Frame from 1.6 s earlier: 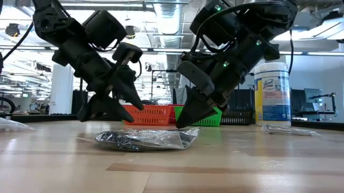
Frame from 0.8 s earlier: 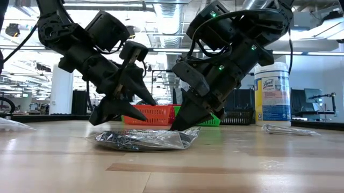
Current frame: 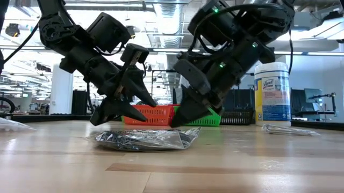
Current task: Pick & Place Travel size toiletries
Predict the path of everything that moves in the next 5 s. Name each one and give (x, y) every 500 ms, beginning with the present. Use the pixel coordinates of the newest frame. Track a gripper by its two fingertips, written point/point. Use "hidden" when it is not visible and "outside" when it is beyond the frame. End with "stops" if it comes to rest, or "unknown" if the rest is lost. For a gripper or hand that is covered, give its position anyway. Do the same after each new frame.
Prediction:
robot's left gripper: (146, 121)/(154, 108) (146, 121)/(154, 108) (145, 121)/(153, 108) (141, 130)/(150, 116) (140, 132)/(149, 119) (139, 129)/(148, 116) (133, 131)/(142, 119) (133, 130)/(143, 118) stops
robot's right gripper: (172, 128)/(172, 128) (170, 129)/(170, 129) (167, 133)/(167, 133) (169, 136)/(169, 136) (173, 140)/(173, 140) (171, 129)/(171, 129) (166, 127)/(166, 127) (165, 133)/(165, 133) (159, 120)/(159, 120) (159, 123)/(159, 123) (159, 123)/(159, 123)

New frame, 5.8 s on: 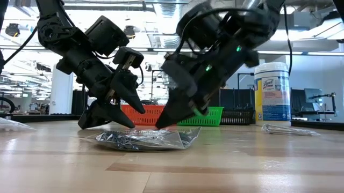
small bagged dark toiletry: (141, 130) (138, 130) (136, 130) (136, 130) (136, 130) (135, 130) (134, 130) (131, 122) (124, 128) (123, 126) (129, 112)
robot's left gripper: (133, 128)/(142, 115) (127, 131)/(137, 118) (122, 136)/(132, 124) (121, 137)/(131, 125) (122, 137)/(132, 124) (130, 132)/(139, 119) (128, 133)/(138, 120) (136, 131)/(146, 117) (127, 140)/(133, 133) (130, 136)/(130, 136) (136, 115)/(136, 114)
robot's right gripper: (158, 128)/(158, 128) (149, 136)/(149, 136) (153, 133)/(153, 133) (154, 121)/(154, 121) (153, 124)/(153, 124) (155, 127)/(155, 127) (151, 139)/(151, 139) (153, 142)/(153, 142) (153, 142)/(153, 142) (154, 140)/(154, 140) (165, 133)/(167, 134)

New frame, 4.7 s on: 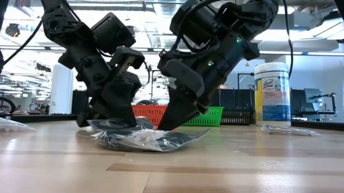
small bagged dark toiletry: (123, 126) (133, 103) (146, 83) (160, 66) (175, 67) (182, 78) (185, 85) (187, 91) (187, 96) (188, 101) (187, 107)
robot's left gripper: (133, 128)/(133, 128) (141, 102)/(141, 102) (147, 86)/(147, 86) (163, 61)/(163, 61) (180, 65)/(180, 65) (187, 76)/(187, 76) (186, 82)/(186, 82) (189, 89)/(189, 89) (190, 98)/(190, 98) (191, 99)/(191, 99) (186, 107)/(186, 108)
robot's right gripper: (160, 135)/(161, 135) (172, 132)/(173, 132) (175, 68)/(177, 70) (192, 35)/(194, 38) (206, 36)/(208, 38) (210, 40)/(211, 42) (215, 46)/(216, 47) (216, 47)/(217, 49) stops

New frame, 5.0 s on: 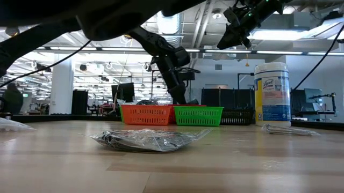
robot's left gripper: (186, 107)/(186, 108) (185, 106)/(185, 107) (190, 88)/(192, 89) (196, 93)/(196, 93) (195, 101)/(195, 101) (191, 112)/(191, 112) (189, 109)/(189, 109) (196, 84)/(196, 84) (205, 67)/(205, 67) (180, 67)/(180, 67) (148, 66)/(148, 66)
robot's right gripper: (217, 48)/(218, 50) (217, 48)/(218, 50) (217, 49)/(219, 50) (217, 49)/(218, 50) (217, 48)/(218, 50) (217, 48)/(218, 50) (217, 48)/(218, 50) (216, 48)/(217, 49) (213, 43)/(214, 45) (211, 37)/(211, 40) (204, 23)/(206, 26)

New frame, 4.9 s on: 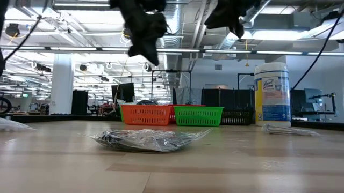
translucent white plastic bag: (8, 124) (8, 124) (8, 124) (8, 124) (8, 124) (8, 124) (8, 124) (10, 124) (11, 122) (13, 118) (22, 101)
robot's left gripper: (158, 66)/(158, 66) (112, 69)/(112, 69) (54, 72)/(54, 72) outside outside outside outside outside outside outside outside
robot's right gripper: (205, 26)/(206, 29) (200, 13)/(201, 17) (164, 2)/(166, 8) outside/(157, 4) stops

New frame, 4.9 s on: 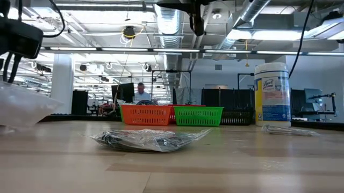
translucent white plastic bag: (19, 105) (37, 78) (73, 23) hidden hidden hidden hidden hidden hidden hidden hidden
robot's left gripper: outside (12, 46)/(12, 46) outside outside outside outside outside outside outside outside outside
robot's right gripper: outside/(156, 4) outside/(156, 4) outside/(157, 4) outside outside outside outside outside outside outside outside

